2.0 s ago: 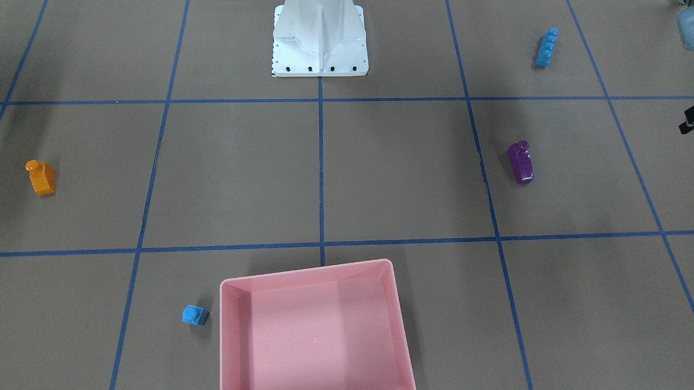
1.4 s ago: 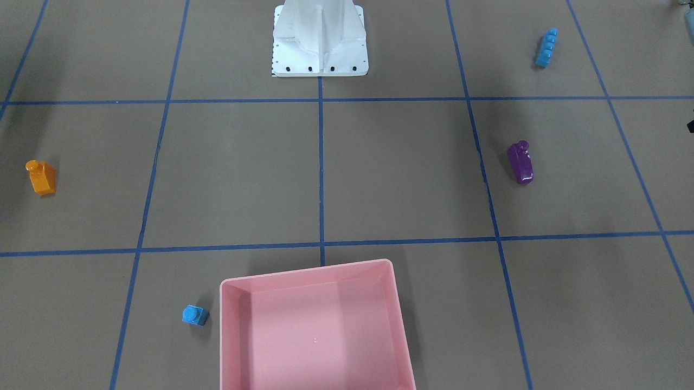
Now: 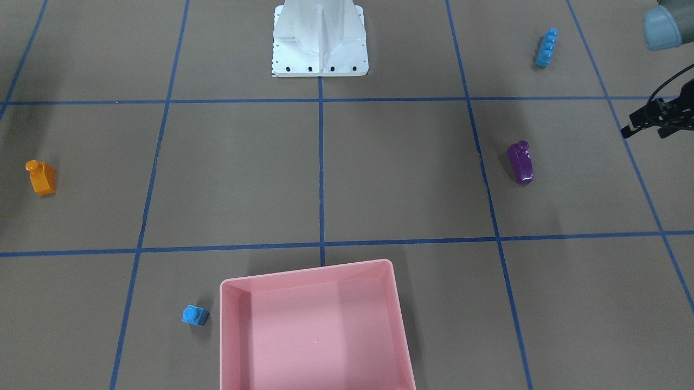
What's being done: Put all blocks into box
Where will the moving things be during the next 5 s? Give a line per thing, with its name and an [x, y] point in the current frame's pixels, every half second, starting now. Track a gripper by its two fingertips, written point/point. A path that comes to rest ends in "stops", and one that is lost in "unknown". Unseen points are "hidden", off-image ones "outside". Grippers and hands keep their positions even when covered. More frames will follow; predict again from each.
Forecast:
orange block: [41, 178] [41, 178] [41, 178] [42, 177] [49, 174] [94, 195] [159, 229] [238, 276] [289, 303] [309, 308] [314, 310]
purple block: [520, 163] [520, 163] [520, 163] [520, 163] [520, 163] [520, 163] [520, 163] [509, 165] [478, 187] [428, 229] [398, 268]
robot's left gripper: [655, 137]/[621, 136] [621, 139]/[588, 139] [617, 140]/[584, 139] [616, 140]/[583, 140] [595, 144]/[563, 145] [553, 148]/[523, 151] [537, 158]/[509, 161] [521, 158]/[508, 160] [483, 170]/[469, 170] [432, 211]/[417, 213] [401, 283]/[384, 288]
robot's right gripper: outside [1, 155]/outside [54, 176]/[16, 190] [62, 177]/[29, 189] [58, 175]/[44, 180] [87, 185]/[72, 189] [168, 234]/[150, 235] [260, 289]/[242, 286] [302, 313]/[286, 307] [313, 317]/[278, 303] [223, 343]/[179, 328]

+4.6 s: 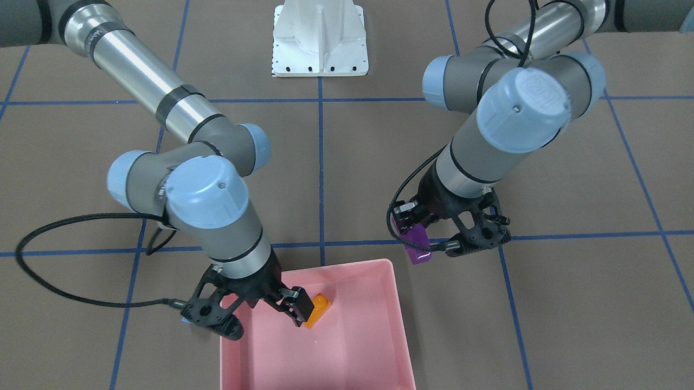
purple block: [415, 239] [392, 277] [368, 314] [361, 326] stops
small blue block: [195, 315] [195, 315] [195, 315] hidden hidden [195, 315] [195, 315] [194, 317] [193, 320] [227, 334] [282, 354]
robot's left gripper: [419, 226]/[403, 229] [396, 297]/[379, 303] [393, 312]/[361, 323] [435, 290]/[389, 306] [498, 271]/[457, 285] [510, 264]/[470, 275] [510, 263]/[470, 275] [541, 232]/[503, 237] [581, 163]/[545, 157] [591, 108]/[555, 102] [583, 78]/[549, 70]
robot's right gripper: [300, 321]/[261, 305] [194, 348]/[150, 334] [144, 343]/[102, 330] [179, 333]/[138, 320] [205, 329]/[166, 315] [212, 326]/[174, 314] [203, 321]/[189, 315] [172, 335]/[158, 328] [162, 329]/[146, 322] [265, 337]/[248, 328] [309, 329]/[294, 321]

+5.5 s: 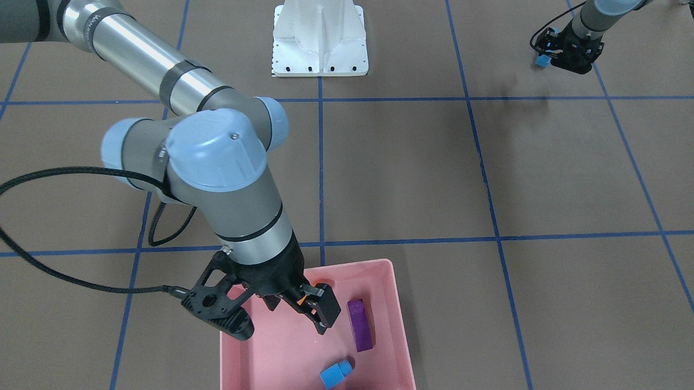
long blue block: [547, 48] [547, 48] [537, 56] [520, 70] [495, 95] [454, 157] [423, 229] [392, 300] [368, 349] [351, 372] [348, 381]
robot's left gripper: [572, 64]/[541, 54] [563, 60]/[536, 50] [548, 52]/[531, 46] [538, 57]/[527, 53] [501, 102]/[489, 98] [457, 154]/[442, 151] [402, 229]/[383, 229] [380, 312]/[360, 314] [381, 334]/[362, 336] [384, 337]/[351, 340] [401, 331]/[345, 337]
robot's right gripper: [320, 328]/[276, 308] [205, 310]/[157, 286] [84, 231]/[45, 219] [32, 152]/outside [0, 104]/outside outside outside outside outside outside outside

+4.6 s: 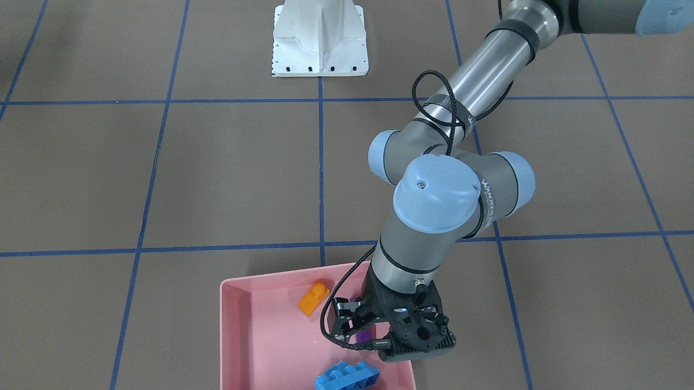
green block: hidden hidden hidden hidden [217, 325] [237, 328] [268, 333] [296, 337] stops
robot's left gripper: [388, 337]/[346, 341] [409, 323]/[352, 329] [490, 274]/[439, 272] [617, 241]/[567, 232] outside/[681, 205] outside outside outside outside outside outside
robot's right gripper: outside outside outside [44, 207]/[30, 211] [181, 292]/[164, 293] [284, 310]/[259, 309] [247, 290]/[198, 288] [83, 217]/[37, 221] outside outside outside

